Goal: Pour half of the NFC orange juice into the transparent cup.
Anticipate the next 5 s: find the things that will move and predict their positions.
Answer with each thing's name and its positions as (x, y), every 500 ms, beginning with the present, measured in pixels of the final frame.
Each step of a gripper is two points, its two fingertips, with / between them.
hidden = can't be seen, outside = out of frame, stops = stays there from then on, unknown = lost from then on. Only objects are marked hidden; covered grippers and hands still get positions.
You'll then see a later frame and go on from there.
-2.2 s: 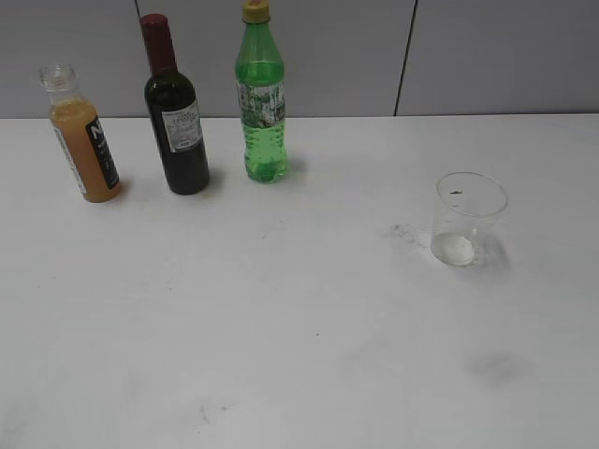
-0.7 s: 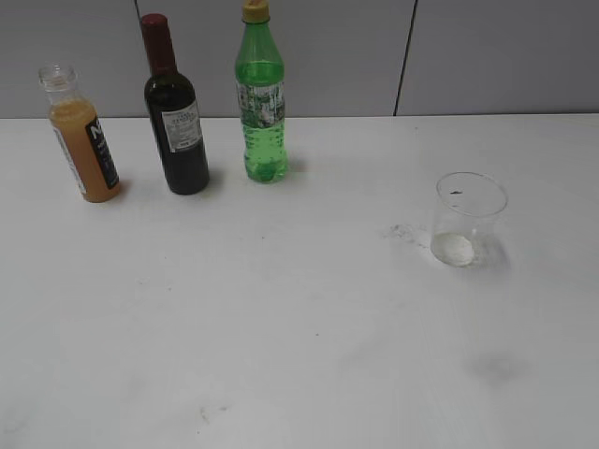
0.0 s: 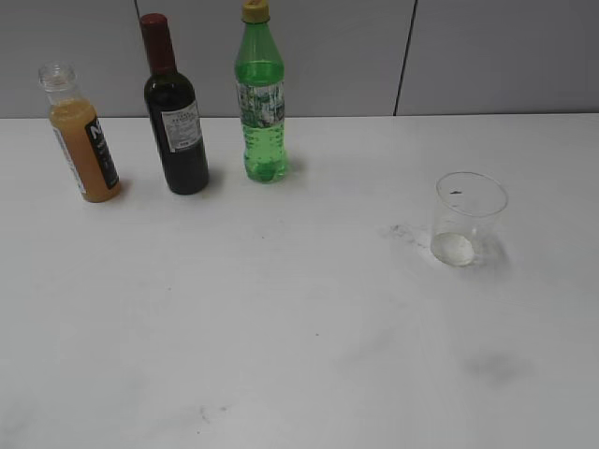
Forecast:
robot's right gripper: outside (580, 105)/outside (516, 194)/(573, 179) (475, 227)/(527, 214) (468, 264)/(521, 248) (462, 264)/(514, 246) (449, 264)/(497, 246) (440, 251)/(487, 236) (429, 240)/(473, 225) (422, 238)/(464, 223) (427, 237)/(462, 224)

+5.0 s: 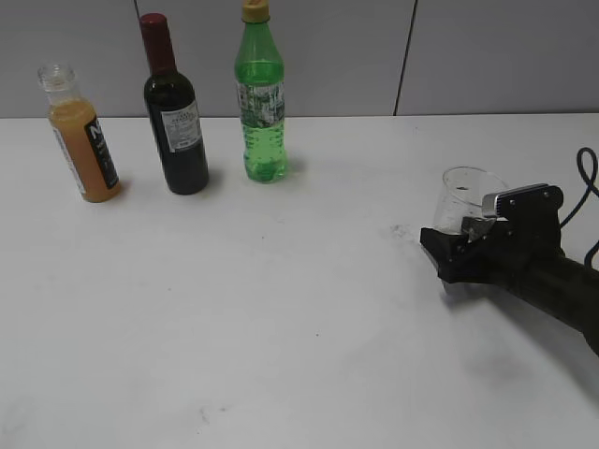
transparent cup: (467, 212) (461, 209) (421, 213) (306, 235) (207, 238) (172, 261) (176, 267) (186, 264) (197, 260) stops
robot's right gripper: (427, 237)/(462, 224) (427, 232)/(461, 220) (387, 247)/(412, 221) (264, 282)/(282, 238) (165, 272)/(183, 225) (156, 308)/(169, 260) (174, 317)/(188, 271) (200, 304)/(216, 252) (264, 312)/(272, 258) (358, 184)/(380, 138) (539, 76)/(593, 40)

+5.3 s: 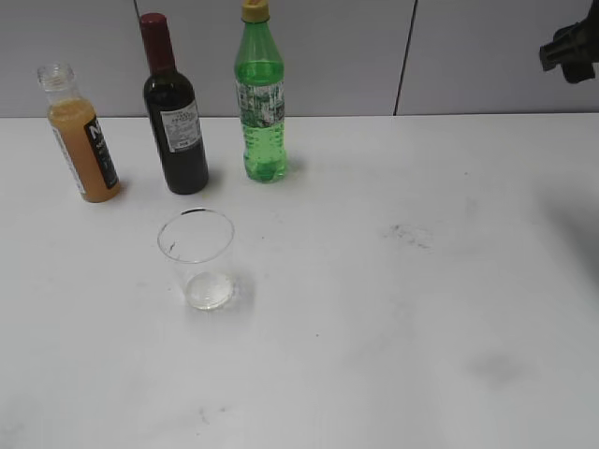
robot's right gripper: (588, 64)/outside outside outside outside outside stops

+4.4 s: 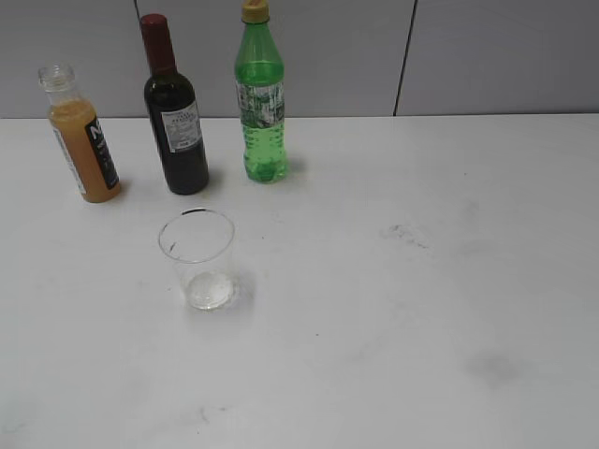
robot's left gripper: outside outside outside outside outside outside outside/(37, 124) (34, 157)/(87, 159) (61, 168)/(112, 169) (75, 147)/(123, 147) (83, 123)/(125, 124)

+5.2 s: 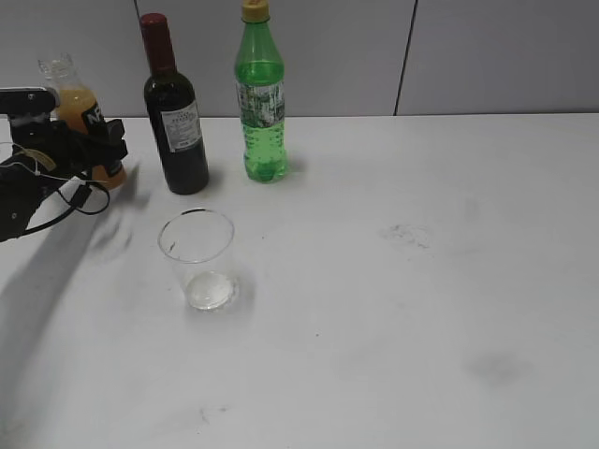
NFC orange juice bottle: (85, 125) (73, 142) (24, 157) (1, 164) (0, 184) (0, 194) (6, 202) (24, 188) (49, 183) (52, 193) (75, 184)
robot's left gripper: (88, 123)/(120, 124) (76, 140)/(109, 142) (21, 150)/(63, 157) outside/(17, 158) outside/(6, 187) outside/(27, 203) outside/(42, 221) (15, 169)/(53, 204) (35, 164)/(68, 205) (36, 168)/(63, 211) (59, 153)/(81, 197)

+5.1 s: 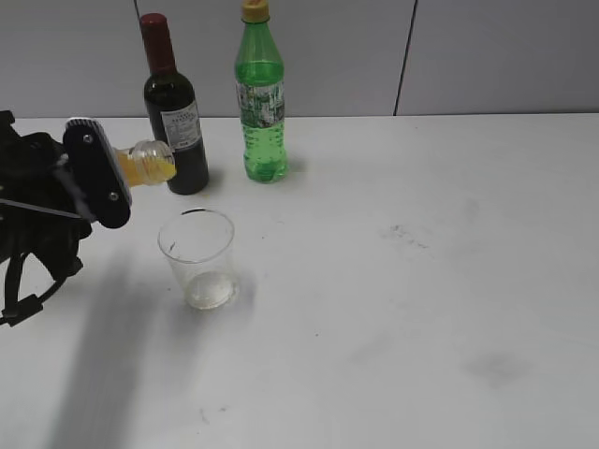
NFC orange juice bottle: (82, 181) (89, 185) (85, 182) (84, 183) (82, 181) (79, 178) (77, 175) (75, 171) (87, 162) (84, 152) (62, 142)
robot's left gripper: (67, 159)/(87, 203) (72, 166)/(87, 211) (64, 164)/(78, 209) (64, 164)/(77, 209) (64, 163)/(76, 209) (56, 155)/(68, 200) (57, 154)/(66, 200) (52, 155)/(72, 200) (79, 158)/(124, 181) (82, 157)/(130, 171) (45, 146)/(92, 152)

